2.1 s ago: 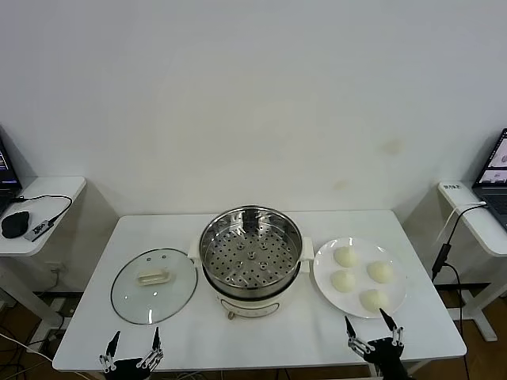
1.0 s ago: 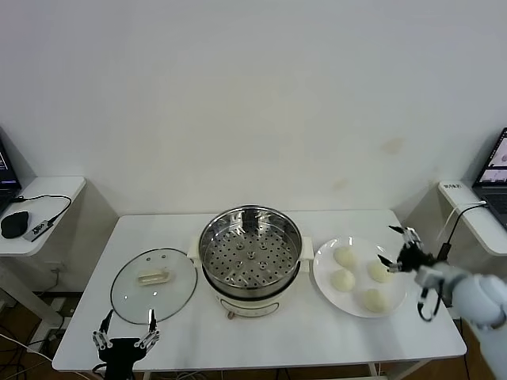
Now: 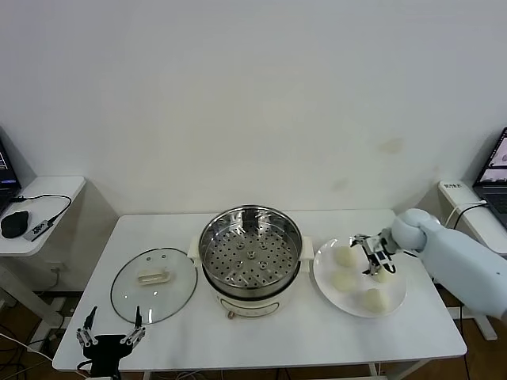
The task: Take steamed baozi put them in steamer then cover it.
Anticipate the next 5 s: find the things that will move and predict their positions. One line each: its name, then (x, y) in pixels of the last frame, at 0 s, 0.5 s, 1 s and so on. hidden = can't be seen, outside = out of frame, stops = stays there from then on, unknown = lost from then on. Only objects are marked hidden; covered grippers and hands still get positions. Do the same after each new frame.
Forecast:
white baozi: (345, 256) (345, 256) (346, 255) (347, 253) (342, 238) (330, 204) (286, 204) (250, 221) (246, 230) stops
robot's right gripper: (358, 254) (355, 253) (351, 255) (352, 255) (355, 234) (328, 195) (271, 201) (253, 222) (250, 229) (255, 216) (315, 215)

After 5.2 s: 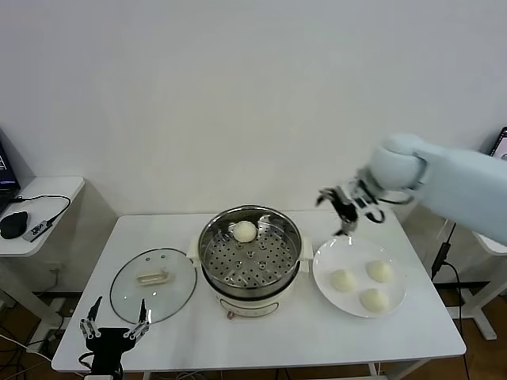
white baozi: (343, 280) (343, 280) (343, 280) (343, 279) (342, 278) (346, 265) (327, 229) (288, 213) (247, 234) (223, 248) (223, 251)
robot's right gripper: (341, 229) (363, 260) (356, 275) (347, 279) (346, 279) (353, 262) (335, 215) (273, 211) (233, 240) (227, 247) (232, 241)

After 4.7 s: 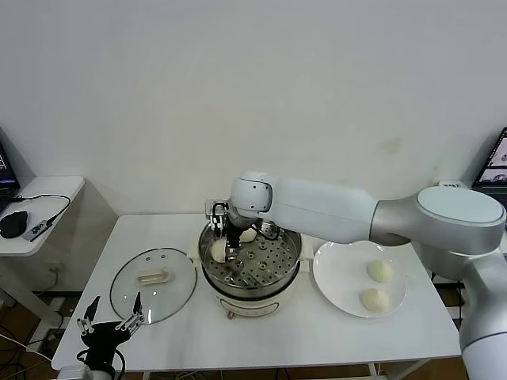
white baozi: (374, 300) (374, 300) (374, 300) (374, 300) (374, 300) (374, 300) (373, 298) (376, 285) (368, 243) (312, 210) (263, 234)
robot's right gripper: (227, 247) (254, 231) (333, 238) (382, 272) (387, 294) (380, 297) (376, 297) (380, 281) (371, 236) (311, 205) (261, 236)

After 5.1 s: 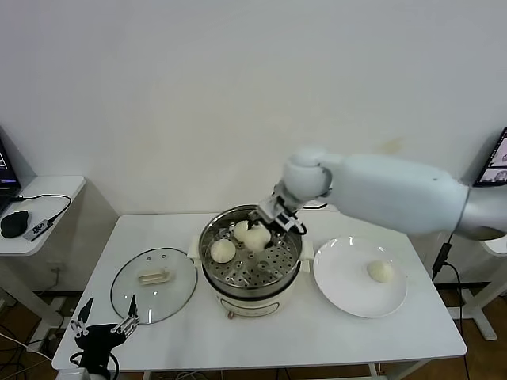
white baozi: (257, 238) (252, 251) (248, 265) (246, 270) stops
white baozi: (380, 272) (380, 272) (380, 272) (380, 272) (380, 272) (380, 272) (380, 272) (380, 272) (380, 268) (378, 250) (376, 231)
robot's right gripper: (259, 240) (248, 263) (250, 269) (257, 247) (318, 230) (377, 254) (392, 261) (384, 267) (383, 270) (386, 264) (378, 231)

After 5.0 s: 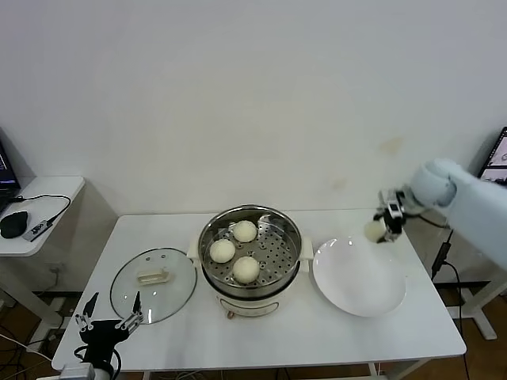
white baozi: (376, 231) (324, 215) (271, 229) (269, 243) stops
robot's left gripper: (118, 296) (119, 294) (118, 291) (117, 290) (117, 290) (118, 288) (116, 292) (118, 292) (119, 285) (139, 284) (147, 274)
robot's right gripper: (378, 231) (321, 206) (277, 229) (272, 244) (272, 243) (279, 227) (285, 219) (314, 210) (387, 233) (425, 260) (430, 275)

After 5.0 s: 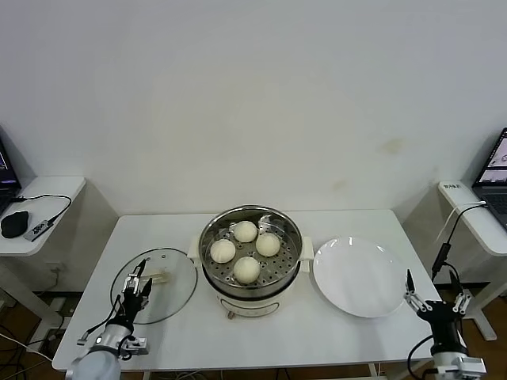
glass lid with cream handle: (154, 286) (154, 286) (153, 286) (150, 284) (136, 277) (122, 264) (158, 249) (197, 240) (238, 237) (248, 243) (250, 246)
robot's left gripper: (147, 274) (150, 265) (147, 260) (148, 263) (136, 256) (108, 239) (135, 220) (189, 209) (229, 209) (245, 214) (246, 216)
robot's right gripper: (430, 275) (432, 281) (424, 283) (417, 282) (411, 281) (406, 282) (398, 285) (391, 289) (387, 292) (386, 295) (386, 297)

